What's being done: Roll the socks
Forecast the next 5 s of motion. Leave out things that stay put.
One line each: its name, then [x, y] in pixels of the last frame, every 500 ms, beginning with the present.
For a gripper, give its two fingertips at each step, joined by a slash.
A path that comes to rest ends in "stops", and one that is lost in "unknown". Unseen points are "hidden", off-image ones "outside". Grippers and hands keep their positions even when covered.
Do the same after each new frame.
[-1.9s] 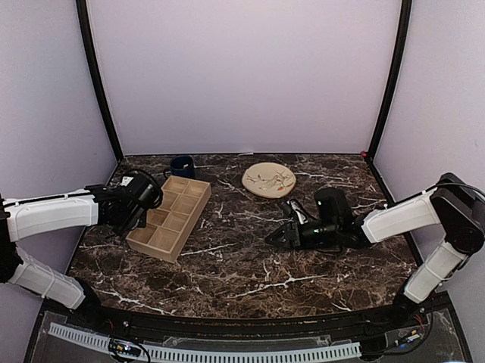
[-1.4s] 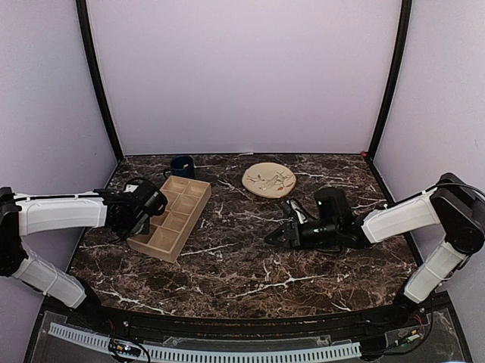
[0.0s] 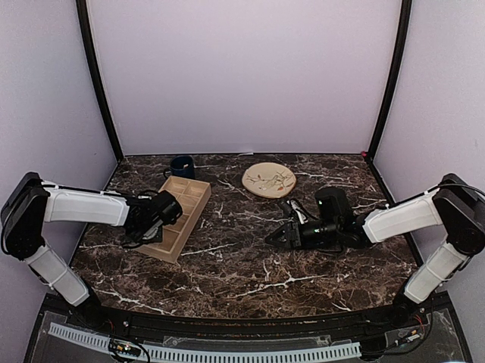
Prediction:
dark green sock with a bear motif: [313, 237] [313, 237] [313, 237] [313, 237] [313, 237] [313, 237] [313, 237] [313, 237] [307, 237] [290, 237] [276, 236]
left gripper: [145, 240]/[152, 233] [145, 241]/[152, 234] [146, 242]/[152, 235] [147, 243]/[153, 236] [149, 245]/[155, 236] [148, 236]/[154, 229] [150, 219]/[154, 211] [178, 213]/[182, 205] [204, 217]/[208, 208] [206, 220]/[210, 212] [210, 222]/[214, 215]
right gripper: [265, 239]/[267, 242] [264, 237]/[266, 240] [262, 232]/[264, 236] [260, 230]/[262, 234] [258, 229]/[261, 233] [258, 230]/[261, 233] [260, 230]/[262, 234] [274, 231]/[276, 236] [275, 227]/[278, 235] [246, 218]/[249, 224] [223, 208]/[226, 214]

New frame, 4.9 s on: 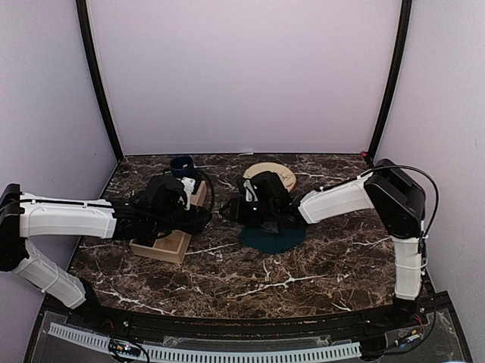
left gripper: [208, 222]/[212, 215] [228, 227]/[233, 219] [254, 238]/[260, 229] [257, 243]/[265, 232] [257, 243]/[264, 232] [256, 242]/[261, 233] [254, 239]/[259, 233] [252, 230]/[255, 225] stops
right gripper: [220, 209]/[223, 216] [248, 203]/[251, 211] [283, 214]/[287, 227] [288, 216]/[292, 228] [287, 217]/[292, 228] [289, 222]/[293, 230] [289, 227]/[293, 232] [284, 228]/[287, 232] [289, 230]/[291, 234] stops

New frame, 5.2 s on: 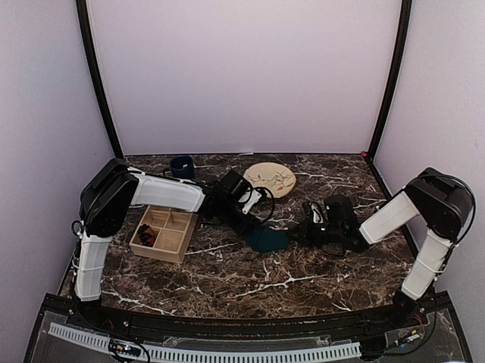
dark green sock with a bear motif: [266, 237] [262, 240] [258, 244] [256, 249] stops
left gripper: [252, 230]/[255, 225] [251, 231]/[255, 226] [249, 231]/[253, 226] [246, 233]/[252, 227] [240, 227]/[249, 220] [239, 250]/[247, 241] [246, 266]/[254, 258] [238, 265]/[245, 256] [229, 262]/[235, 255] [225, 264]/[230, 256] [222, 266]/[227, 260]
right gripper: [286, 233]/[288, 237] [271, 236]/[274, 240] [268, 262]/[270, 265] [263, 285]/[266, 289] [263, 293]/[267, 299] [272, 283]/[276, 291] [273, 280]/[278, 288] [266, 286]/[271, 294] [264, 288]/[269, 296] [263, 287]/[269, 294] [261, 284]/[267, 291]

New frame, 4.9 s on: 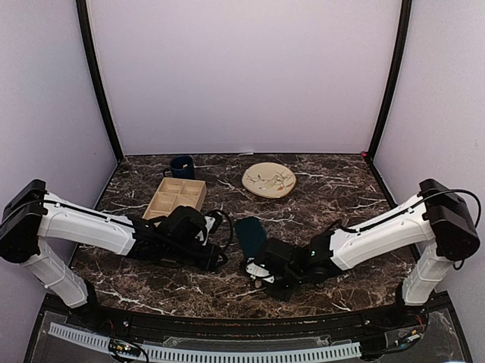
dark green sock with a bear motif: [255, 250] [248, 249] [242, 249] [241, 249] [240, 249] [240, 250] [240, 250] [240, 251] [240, 251] [239, 253] [239, 255]
left gripper: [222, 265]/[227, 259] [223, 271]/[228, 264] [224, 276]/[228, 270] [230, 277]/[233, 271] [237, 278]/[239, 271] [241, 279]/[243, 271] [243, 281]/[244, 273] [246, 283]/[247, 275] [245, 283]/[247, 275] [243, 281]/[245, 275] [244, 286]/[246, 281]
right gripper: [263, 286]/[268, 293] [254, 279]/[260, 285] [245, 271]/[252, 277] [244, 271]/[251, 276] [244, 271]/[250, 276] [244, 271]/[250, 276] [244, 271]/[250, 276] [245, 271]/[251, 277] [245, 272]/[251, 277] [247, 273]/[254, 279] [253, 265]/[261, 271]

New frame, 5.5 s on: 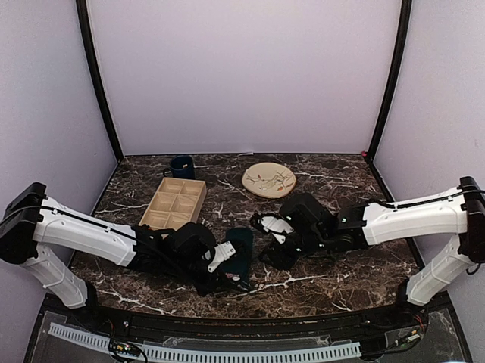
left gripper: [246, 290]/[248, 287] [230, 288]/[233, 285] [222, 284]/[225, 280] [221, 284]/[224, 279] [220, 284]/[223, 279] [219, 284]/[223, 279] [219, 282]/[223, 278] [218, 280]/[223, 276] [218, 280]/[223, 275] [217, 274]/[222, 269] [214, 267]/[218, 261]
right gripper: [258, 256]/[267, 264] [258, 262]/[268, 271] [254, 284]/[261, 292] [246, 289]/[253, 298] [238, 289]/[245, 298] [230, 289]/[237, 297] [228, 287]/[235, 296] [227, 285]/[234, 293] [228, 285]/[235, 293] [230, 283]/[237, 291] [232, 281]/[239, 287]

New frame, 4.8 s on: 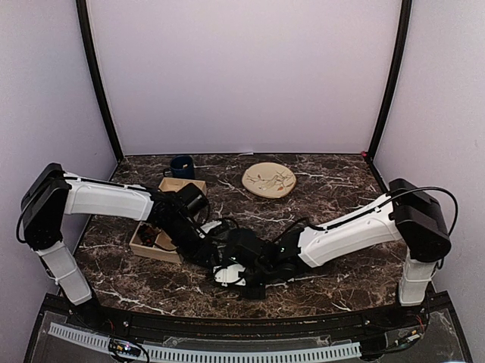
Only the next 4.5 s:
left gripper: [216, 268]/[221, 262] [211, 265]/[215, 259] [202, 261]/[207, 254] [208, 265]/[214, 258] [214, 278]/[219, 270] [226, 287]/[231, 277] [231, 285]/[235, 275] [239, 285]/[242, 275] [243, 286]/[245, 276] [246, 286]/[248, 277]
right gripper: [231, 282]/[238, 288] [233, 281]/[240, 286] [237, 280]/[243, 284] [240, 278]/[245, 281] stops

